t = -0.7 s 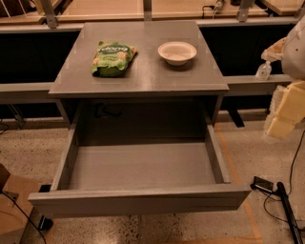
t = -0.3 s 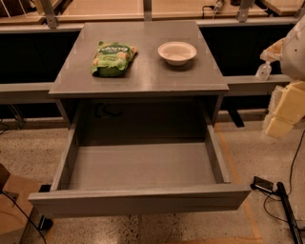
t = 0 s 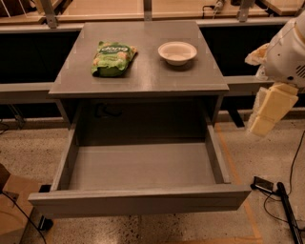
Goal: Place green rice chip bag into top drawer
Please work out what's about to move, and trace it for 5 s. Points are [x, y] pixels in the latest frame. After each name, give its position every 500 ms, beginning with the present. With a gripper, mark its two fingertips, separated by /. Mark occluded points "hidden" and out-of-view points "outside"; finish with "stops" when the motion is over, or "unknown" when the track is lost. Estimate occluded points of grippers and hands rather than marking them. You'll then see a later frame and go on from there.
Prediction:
green rice chip bag: [113, 59] [113, 59] [113, 59] [113, 59] [113, 59] [113, 59] [113, 59] [113, 59] [113, 57] [115, 57] [122, 60]
robot gripper: [253, 136]/[246, 60] [207, 130]/[208, 66] [193, 128]/[197, 69] [182, 117]/[193, 64] [158, 99]/[174, 52] [128, 78]/[148, 35] [105, 71]/[129, 36] [98, 73]/[121, 43] [99, 72]/[119, 47] [105, 70]/[121, 51] [117, 72]/[127, 52]

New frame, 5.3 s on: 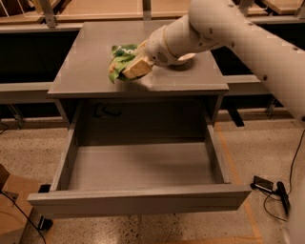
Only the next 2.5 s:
green rice chip bag: [128, 62] [129, 75] [130, 87] [122, 110] [115, 141] [119, 155]
robot gripper: [124, 74]/[132, 52] [130, 85]/[136, 62] [136, 96]/[139, 72] [129, 121]/[132, 96] [122, 153]/[124, 128] [125, 168]/[128, 145]

